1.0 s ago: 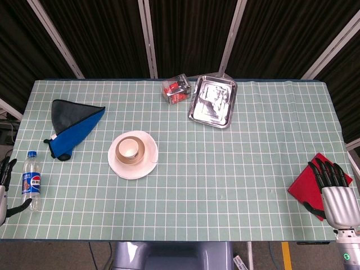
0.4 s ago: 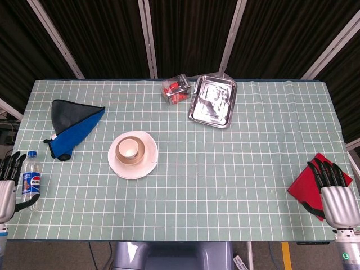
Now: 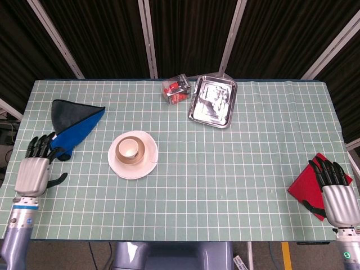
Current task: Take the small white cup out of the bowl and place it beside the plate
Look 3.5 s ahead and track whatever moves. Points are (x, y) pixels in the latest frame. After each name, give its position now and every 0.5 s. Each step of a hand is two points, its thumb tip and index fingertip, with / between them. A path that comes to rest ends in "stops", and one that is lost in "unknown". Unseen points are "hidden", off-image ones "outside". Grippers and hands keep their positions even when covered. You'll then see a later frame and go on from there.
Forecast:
small white cup: (129, 149) (129, 149) (129, 149) (129, 147) (110, 141) (92, 154) stops
left hand: (66, 174)/(63, 150) (109, 157)/(111, 145) (120, 158)/(122, 148) (124, 157)/(125, 152) (105, 152)/(107, 147) (88, 164)/(89, 160) (88, 166)/(91, 152) (81, 168)/(78, 141)
right hand: (303, 201)/(309, 161) (307, 199)/(314, 159) (309, 197)/(320, 157) stops

